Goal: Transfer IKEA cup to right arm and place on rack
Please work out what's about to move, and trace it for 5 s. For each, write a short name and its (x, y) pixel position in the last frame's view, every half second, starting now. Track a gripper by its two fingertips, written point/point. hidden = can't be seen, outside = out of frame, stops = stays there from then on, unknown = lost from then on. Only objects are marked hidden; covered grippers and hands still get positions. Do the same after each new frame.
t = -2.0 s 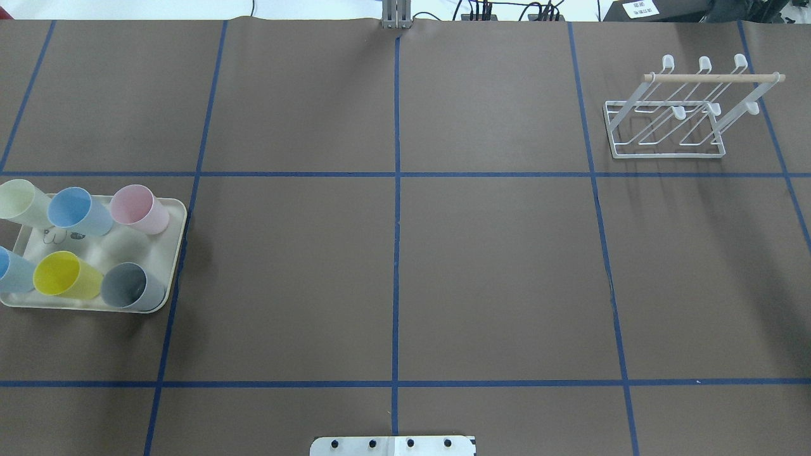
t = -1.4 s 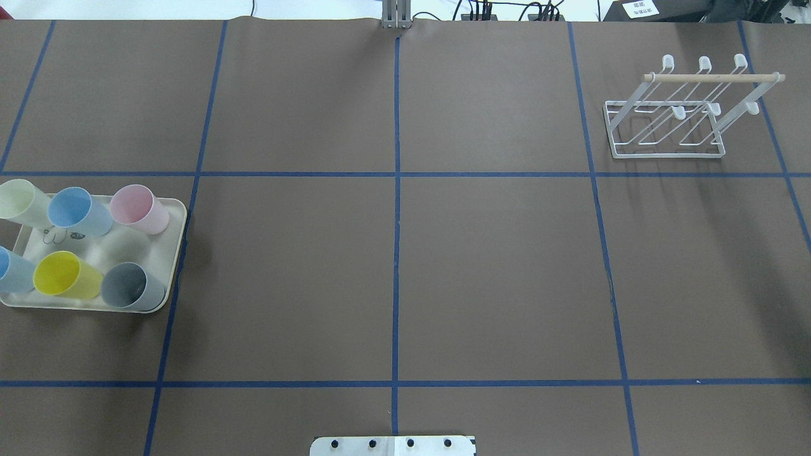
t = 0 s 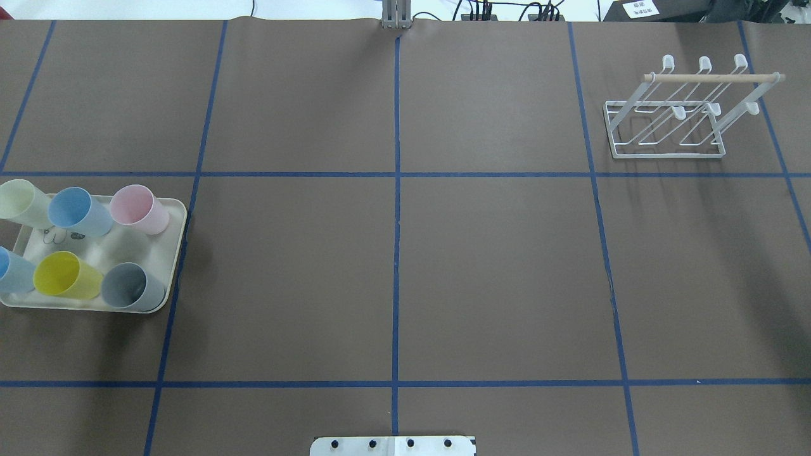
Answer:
light blue cup: (10, 270) (10, 270) (10, 270) (10, 270) (9, 267) (5, 261) (0, 225) (30, 142) (126, 103) (190, 82) (246, 59)
robot's left gripper: outside outside outside outside outside outside outside outside (102, 117)/(103, 116) (170, 98)/(171, 97) (226, 81)/(227, 80)
robot's right gripper: outside outside outside outside (798, 196)/outside (764, 196)/(804, 185) (698, 183)/(735, 172) (622, 156)/(656, 150) (528, 123)/(566, 125) (463, 112)/(503, 129) (436, 98)/(471, 131)

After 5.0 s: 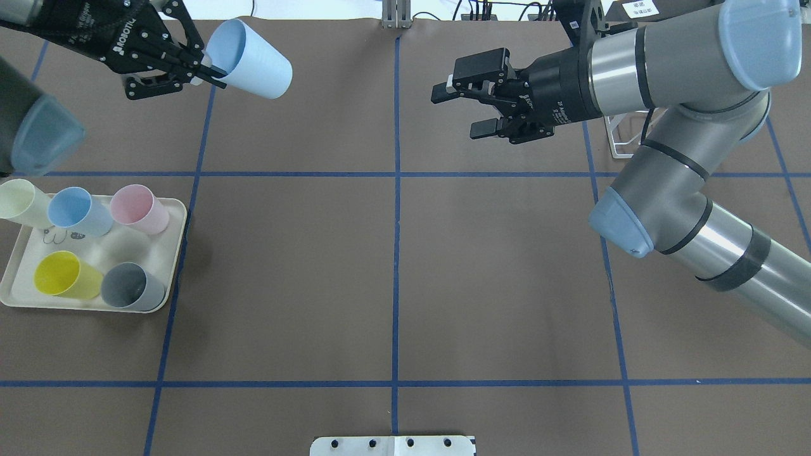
light blue cup: (248, 58) (309, 45) (332, 42) (359, 37) (362, 37) (363, 39) (369, 49) (374, 57) (380, 65) (388, 67) (398, 66)
robot's left gripper: (230, 81)/(231, 80) (298, 73)/(298, 72) (317, 74)/(317, 72) (343, 67)/(343, 65) (341, 67)/(341, 65) (342, 68)/(342, 66) (346, 79)/(346, 77) (353, 90)/(353, 88) (358, 97)/(358, 95) (358, 98)/(358, 96) (357, 106)/(358, 87)
robot's right gripper: (435, 98)/(471, 131) (427, 90)/(456, 133) (433, 71)/(446, 123) (415, 55)/(426, 111) (422, 37)/(420, 94) (411, 42)/(398, 100) (411, 35)/(397, 94) (410, 29)/(395, 87) (404, 34)/(390, 87) (403, 41)/(390, 90) (404, 46)/(392, 89)

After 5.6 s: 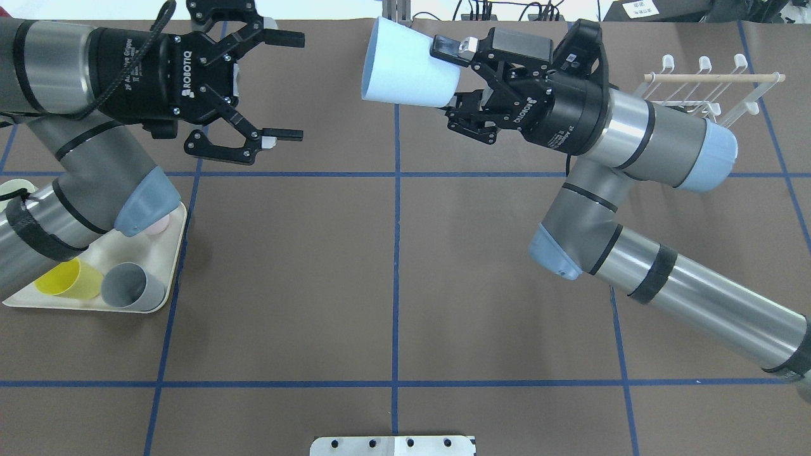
light blue cup: (409, 66) (504, 58) (610, 44) (713, 49) (770, 70) (802, 81) (808, 98) (808, 114) (798, 108) (782, 102) (770, 101)
robot's left gripper: (305, 132)/(305, 45) (255, 138)/(255, 56) (247, 144)/(247, 68) (248, 144)/(248, 71) (248, 145)/(249, 73) (243, 147)/(244, 78) (227, 144)/(230, 78) (159, 134)/(169, 81) (116, 138)/(130, 95) (111, 139)/(126, 97) (108, 141)/(122, 99)
robot's right gripper: (431, 47)/(416, 88) (512, 61)/(504, 89) (616, 25)/(621, 50) (724, 28)/(733, 53) (778, 52)/(791, 75) outside outside outside (802, 94)/outside (780, 88)/outside (761, 94)/(793, 88)

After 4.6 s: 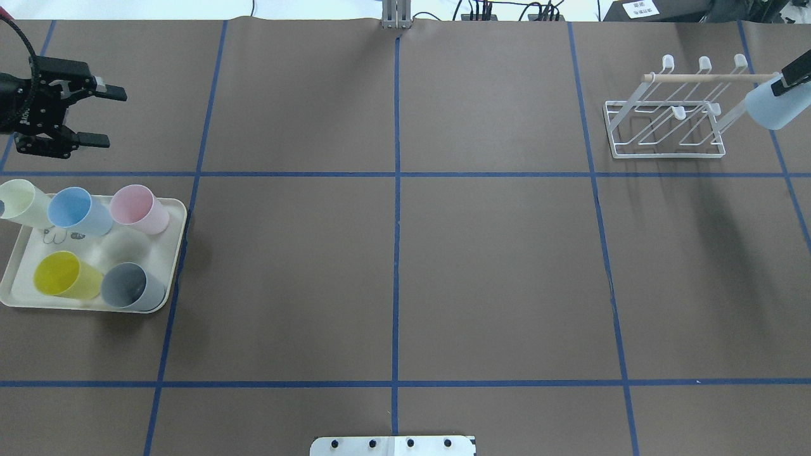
light blue cup: (779, 101) (768, 100) (761, 106) (751, 115) (736, 124) stops
robot's left gripper: (110, 139)/(125, 97) (107, 142)/(122, 100) (105, 143)/(120, 101) (105, 144)/(120, 102) (95, 147)/(113, 111) (40, 164)/(66, 141) outside/(2, 157) outside outside outside outside/(9, 205)
robot's right gripper: (776, 91)/(809, 85) (758, 92)/(790, 85) (755, 96)/(787, 90) (744, 105)/(776, 99) (741, 102)/(784, 93) (746, 98)/(790, 89) (752, 104)/(796, 95) (754, 109)/(799, 100) stops

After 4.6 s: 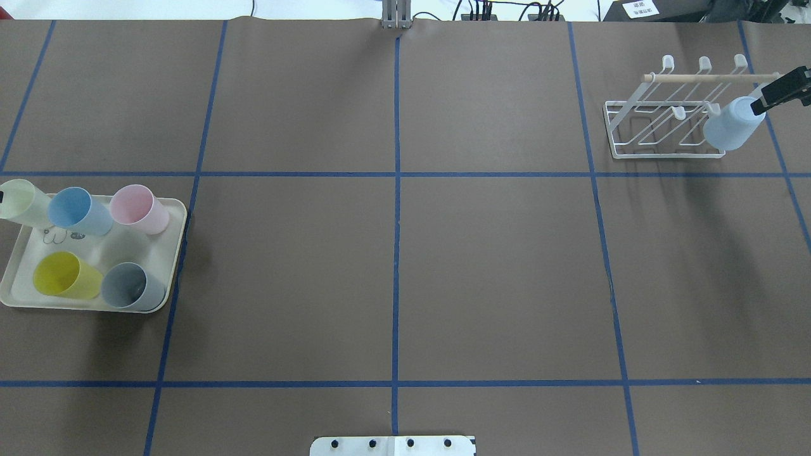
off-white cup: (25, 204) (25, 204) (28, 207) (21, 200) (6, 184) (15, 146) (84, 110) (194, 81) (292, 102) (349, 125) (367, 137)
robot's left gripper: outside/(0, 198) outside/(10, 206) (2, 209)/(9, 209) (8, 208)/(9, 208) outside outside (49, 116)/(49, 115) (171, 97)/(171, 95) (274, 128)/(275, 127) (333, 151)/(333, 150) (347, 169)/(348, 167)
robot's right gripper: (754, 111)/(799, 102) (753, 111)/(797, 102) (758, 122)/(801, 114) (759, 124)/(802, 117) (751, 122)/(795, 115) (703, 127)/(747, 125) (640, 142)/(678, 148) (593, 150)/(625, 163) (574, 138)/(598, 156) (549, 129)/(555, 163) (516, 135)/(508, 178)

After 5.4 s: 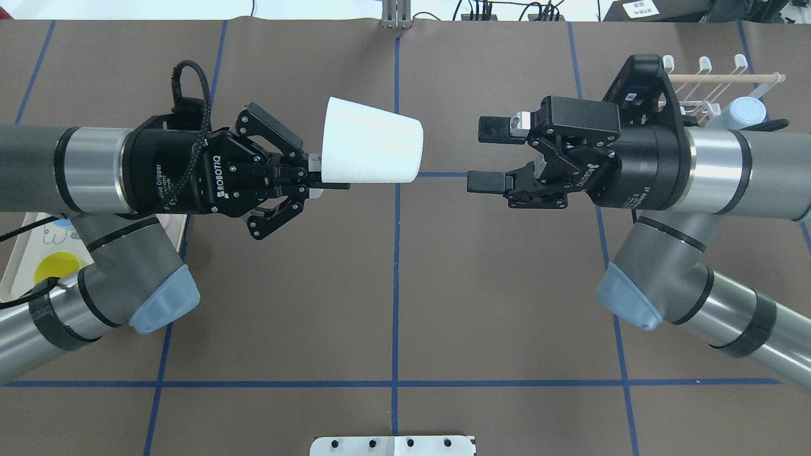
off-white cup: (371, 143) (398, 154) (406, 152) (411, 148) (412, 150) (416, 151) (418, 151) (420, 149) (433, 144) (475, 127) (517, 110)
robot's left gripper: (352, 178)/(352, 175) (377, 191)/(377, 189) (390, 193)/(390, 190) (391, 184)/(391, 181) (392, 184)/(392, 182) (396, 191)/(395, 188) (399, 187)/(399, 185) (398, 188)/(398, 183) (380, 211)/(374, 132) (333, 174)/(326, 100) (247, 114)/(257, 54)
robot's right gripper: (480, 132)/(469, 179) (457, 119)/(448, 168) (453, 127)/(442, 175) (452, 132)/(440, 180) (451, 130)/(440, 178) (451, 128)/(440, 176) (446, 141)/(435, 180) (445, 144)/(435, 178) (449, 141)/(439, 175) (495, 120)/(483, 153) (527, 109)/(532, 128)

